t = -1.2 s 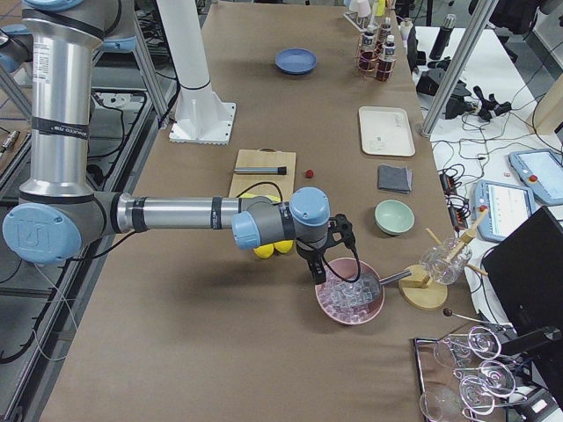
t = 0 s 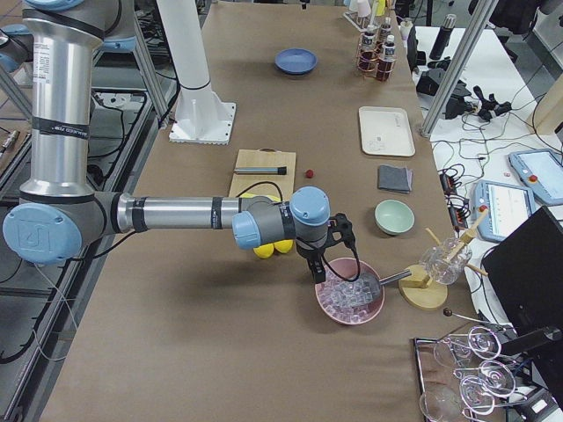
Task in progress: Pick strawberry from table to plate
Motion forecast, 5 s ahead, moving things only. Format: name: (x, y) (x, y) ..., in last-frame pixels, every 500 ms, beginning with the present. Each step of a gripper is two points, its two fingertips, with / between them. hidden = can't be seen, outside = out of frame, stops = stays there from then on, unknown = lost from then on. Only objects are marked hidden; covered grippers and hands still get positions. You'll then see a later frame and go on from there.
blue plate: (296, 61) (296, 61) (296, 61) (296, 61) (296, 61) (296, 61) (297, 61) (302, 63) (303, 68) (296, 88) (290, 107)
left gripper: (304, 9)/(304, 7) (304, 10)/(304, 8) (304, 17)/(304, 15) (303, 26)/(303, 24) (302, 36)/(302, 33) (303, 46)/(303, 43) (304, 54)/(304, 50) (303, 53)/(303, 51) (302, 55)/(302, 53) (295, 75)/(295, 72) (289, 95)/(289, 92)
right gripper: (318, 284)/(323, 281) (318, 284)/(323, 281) (318, 283)/(323, 281) (317, 282)/(322, 280) (317, 280)/(322, 278) (319, 275)/(324, 274) (320, 271)/(326, 270) (323, 263)/(330, 261) (336, 239)/(342, 237) (326, 216)/(331, 214) (316, 193)/(320, 191)

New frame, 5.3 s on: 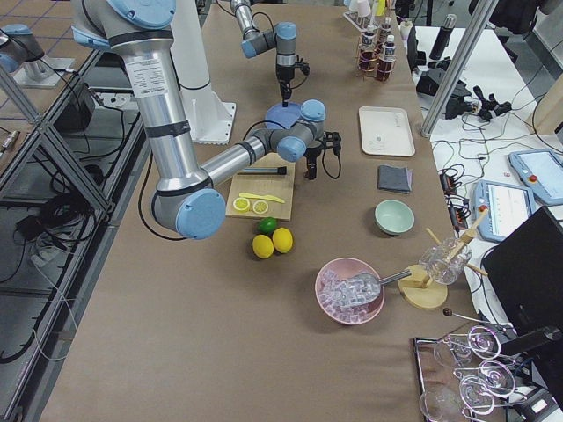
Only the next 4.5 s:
red strawberry: (310, 174) (310, 174) (310, 173) (314, 159) (303, 139) (284, 125) (282, 126) (280, 127) (279, 128) hidden
left gripper: (285, 106)/(285, 104) (287, 107)/(287, 104) (289, 108)/(289, 103) (291, 102)/(291, 98) (300, 89)/(300, 85) (311, 75)/(311, 71) (313, 72)/(313, 68) (315, 69)/(315, 66) (318, 57)/(318, 54) (322, 32)/(322, 29)
right gripper: (310, 179)/(314, 177) (308, 179)/(312, 176) (307, 178)/(311, 174) (311, 163)/(316, 160) (300, 142)/(304, 140) (281, 126)/(286, 123) (281, 127)/(287, 124) (282, 128)/(287, 124) (294, 143)/(299, 140) (321, 179)/(327, 177)

